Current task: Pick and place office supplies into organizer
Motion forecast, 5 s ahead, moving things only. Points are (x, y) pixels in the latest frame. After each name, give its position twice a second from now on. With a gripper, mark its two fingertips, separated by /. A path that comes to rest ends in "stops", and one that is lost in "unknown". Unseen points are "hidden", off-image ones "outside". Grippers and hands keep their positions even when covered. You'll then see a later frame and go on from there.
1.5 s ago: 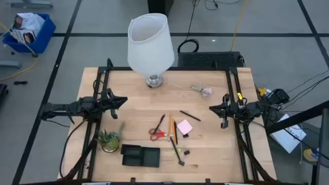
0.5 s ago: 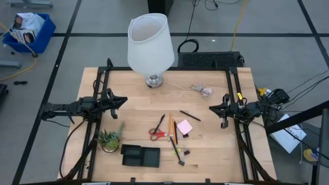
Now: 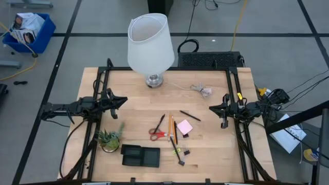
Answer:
robot's right gripper: (210, 107)/(210, 107) (210, 107)/(210, 107) (210, 107)/(210, 107) (210, 107)/(210, 107) (210, 107)/(210, 107) (210, 107)/(210, 107) (210, 107)/(210, 106) (211, 106)/(211, 106) (212, 106)/(212, 106) (200, 114)/(200, 114) (187, 111)/(189, 107)

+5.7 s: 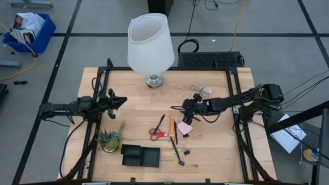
black pen: (190, 116) (190, 116) (190, 116) (190, 116) (181, 109) (168, 113) (163, 118) (164, 113) stops
robot's left gripper: (127, 98)/(127, 99) (127, 98)/(127, 99) (127, 98)/(127, 99) (127, 98)/(127, 99) (127, 98)/(127, 99) (127, 98)/(127, 99) (127, 98)/(127, 99) (133, 103)/(133, 104) (148, 107)/(147, 112) (158, 111)/(157, 116) (165, 114)/(165, 120)
robot's right gripper: (182, 110)/(184, 105) (182, 111)/(184, 106) (182, 113)/(185, 109) (182, 111)/(183, 111) (174, 110)/(175, 109) (163, 113)/(163, 112) (161, 118)/(161, 117) (160, 111)/(160, 110) (160, 109)/(160, 108) stops

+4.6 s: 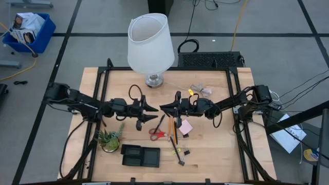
black pen: (165, 111) (165, 111) (165, 112) (165, 113) (164, 113) (164, 113) (163, 116) (155, 126) (147, 136) (138, 143) (131, 147)
robot's left gripper: (159, 111)/(158, 117) (166, 114)/(165, 119) (166, 112)/(166, 118) (165, 119)/(164, 125) (165, 109)/(166, 115) (166, 111)/(166, 113) (165, 115)/(165, 116) (163, 122)/(163, 124) (151, 136)/(151, 137) (136, 147)/(136, 148) (131, 146)/(131, 148)
robot's right gripper: (161, 107)/(161, 106) (161, 108)/(161, 107) (161, 109)/(161, 108) (160, 109)/(160, 108) (160, 111)/(160, 110) (160, 111)/(160, 110) (160, 114)/(160, 111) (175, 112)/(174, 108) (187, 107)/(187, 103) stops

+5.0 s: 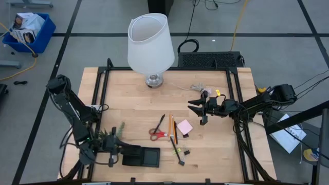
robot's left gripper: (131, 146)/(131, 148) (131, 149)/(131, 150) (131, 148)/(131, 151) (131, 148)/(131, 151) (132, 137)/(133, 140) (138, 124)/(139, 127) (146, 121)/(147, 123) (153, 108)/(154, 109) (157, 110)/(158, 110) (158, 112)/(160, 113) (159, 112)/(166, 118)
robot's right gripper: (187, 105)/(188, 102) (187, 105)/(188, 102) (187, 105)/(188, 102) (187, 105)/(188, 102) (184, 108)/(185, 104) (174, 117)/(173, 113) (173, 112)/(173, 108) (182, 127)/(182, 123) (198, 122)/(196, 117) stops

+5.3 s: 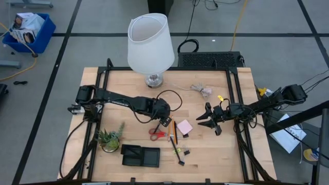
black pen: (159, 124) (159, 124) (159, 123) (156, 122) (156, 125) (137, 138) (135, 142) (132, 146) (132, 148) stops
robot's left gripper: (160, 113)/(166, 118) (160, 116)/(165, 120) (160, 116)/(164, 120) (162, 118)/(162, 118) (163, 122)/(164, 123) (159, 128)/(160, 129) (141, 141)/(141, 142) (135, 139)/(136, 142) (136, 138)/(137, 139) (142, 124)/(143, 125) (145, 113)/(151, 120)

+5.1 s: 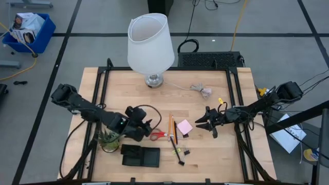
robot's left gripper: (146, 113)/(152, 119) (149, 111)/(154, 118) (149, 112)/(154, 118) (149, 111)/(154, 118) (150, 111)/(155, 117) (151, 114)/(156, 120) (153, 117)/(158, 123) (153, 118)/(158, 125) stops
robot's right gripper: (196, 126)/(195, 123) (197, 129)/(196, 125) (196, 133)/(194, 129) (194, 129)/(193, 125) (193, 128)/(192, 125) (193, 128)/(192, 125) (193, 128)/(191, 126) (192, 125)/(191, 123) (191, 118)/(190, 118) (195, 122)/(194, 120) (196, 121)/(193, 118)

